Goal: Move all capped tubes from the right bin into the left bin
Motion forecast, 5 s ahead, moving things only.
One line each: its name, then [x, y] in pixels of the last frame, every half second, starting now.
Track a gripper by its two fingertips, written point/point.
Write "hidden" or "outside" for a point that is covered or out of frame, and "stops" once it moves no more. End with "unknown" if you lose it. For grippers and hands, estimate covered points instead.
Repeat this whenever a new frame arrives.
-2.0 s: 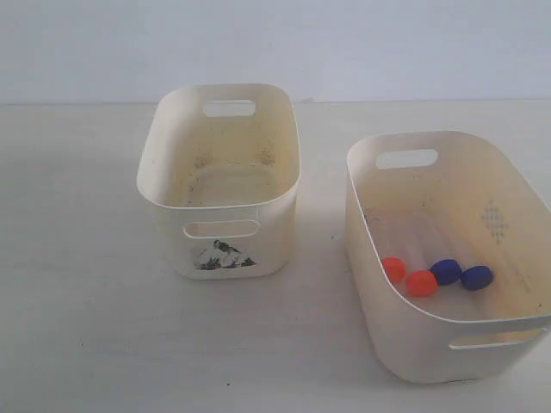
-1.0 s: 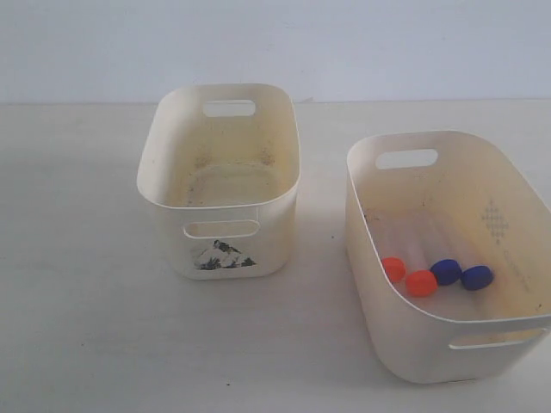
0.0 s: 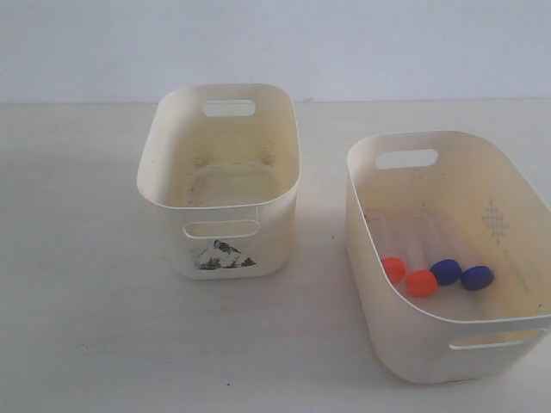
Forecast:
robot's right gripper: outside outside outside [536, 44]/[536, 44] [523, 2]/[523, 2] [438, 104]/[438, 104] [438, 219]/[438, 219] [418, 220]/[419, 220] [422, 227]/[423, 227] [419, 241]/[420, 241] [419, 252]/[419, 252]

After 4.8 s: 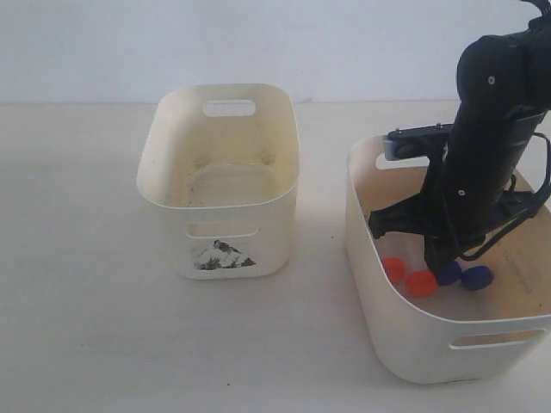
clear tube with orange cap: [413, 257] [413, 257] [415, 257] [421, 259] [428, 239] [333, 136] [266, 105] [253, 158] [229, 217] [224, 230] [224, 230]
clear tube with blue cap: [434, 247] [434, 247] [436, 247] [445, 248] [443, 250] [422, 254] [409, 256] stops
clear tube with blue cap: [461, 252] [461, 252] [463, 251] [470, 244] [470, 247] [468, 256] [467, 262] stops
robot's right gripper: [421, 253]/[421, 253] [400, 248]/[426, 244] [388, 241]/[427, 236] [387, 275]/[424, 270] [393, 261]/[423, 257] [327, 137]/[359, 138] [242, 135]/[273, 132] [231, 134]/[267, 131] [314, 125]/[314, 125] [459, 189]/[459, 189] [432, 220]/[432, 220]

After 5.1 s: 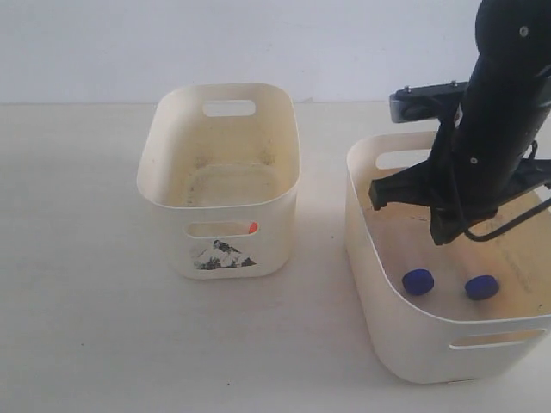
clear tube with blue cap: [409, 256] [409, 256] [409, 256] [409, 256] [411, 232] [413, 202] [344, 142] [243, 142] [221, 209] [215, 235] [215, 235]
robot's right gripper: [426, 226]/[426, 226] [428, 232]/[428, 232] [421, 248]/[421, 248] [410, 255]/[413, 255] [384, 252]/[433, 252] [391, 263]/[421, 262] [339, 131]/[371, 138] [217, 123]/[250, 124] [237, 90]/[237, 90] [400, 131]/[400, 131] [449, 191]/[450, 191]

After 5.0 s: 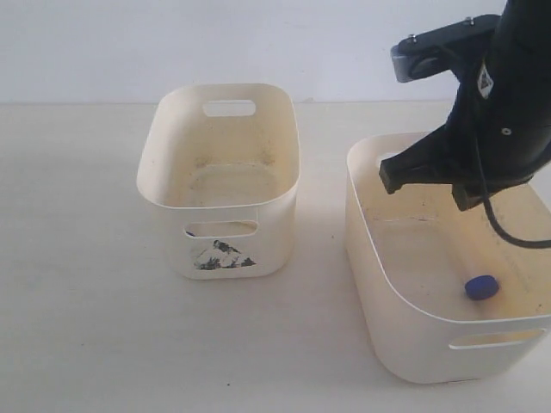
clear tube with orange cap: hidden hidden hidden hidden hidden hidden hidden [375, 250] [391, 249] [404, 247] [393, 249]
robot's right gripper: [449, 191]/[450, 191] [452, 193]/[452, 193] [428, 234]/[428, 234] [416, 248]/[416, 248] [411, 256]/[412, 256] [397, 259]/[398, 259] [389, 246]/[389, 246] [380, 250]/[380, 250] [369, 257]/[369, 257] [362, 245]/[362, 245] [386, 230]/[387, 230]

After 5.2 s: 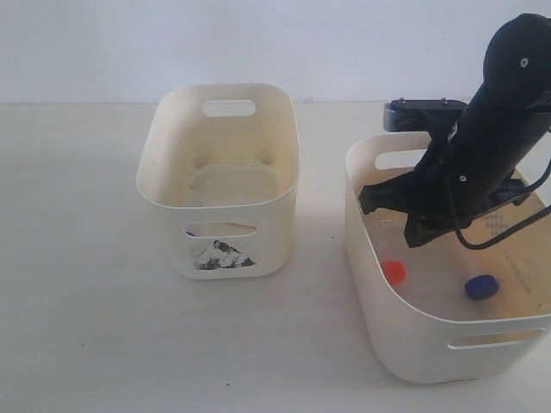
clear tube with orange cap: [385, 250] hidden hidden [371, 256] [376, 256] [381, 256] [408, 262] [421, 191] [357, 136] [255, 130] [206, 205]
robot's right gripper: [400, 230]/[400, 230] [411, 239]/[411, 239] [402, 242]/[409, 241] [362, 234]/[439, 236] [353, 228]/[428, 235] [355, 256]/[428, 261] [379, 259]/[404, 262] [396, 184]/[425, 187] [298, 44]/[325, 49] [218, 74]/[251, 70] [218, 40]/[218, 40]

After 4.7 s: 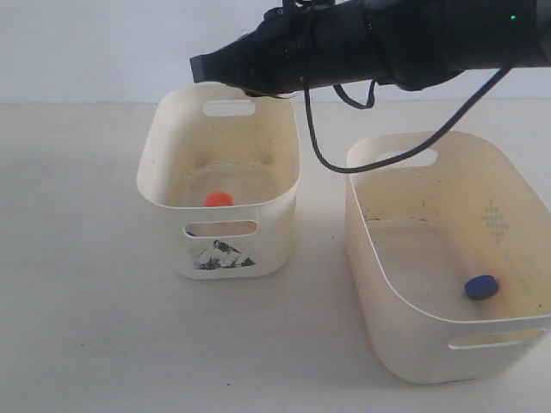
clear tube with orange cap: [215, 196] [200, 212] [198, 211] [201, 212] [213, 237] stops
clear tube with blue cap: [467, 262] [467, 262] [467, 262] [467, 262] [467, 262] [467, 262] [467, 262] [467, 262] [463, 262] [452, 259] [439, 254]
robot's right gripper: [222, 67]/[231, 66] [234, 44]/[234, 44] [459, 135]/[460, 135] [489, 215]/[489, 215] [440, 261]/[440, 261] [425, 267]/[425, 267] [425, 278]/[426, 278] [386, 282]/[471, 268] [397, 277]/[480, 259] [400, 303]/[471, 288] [453, 326]/[455, 326]

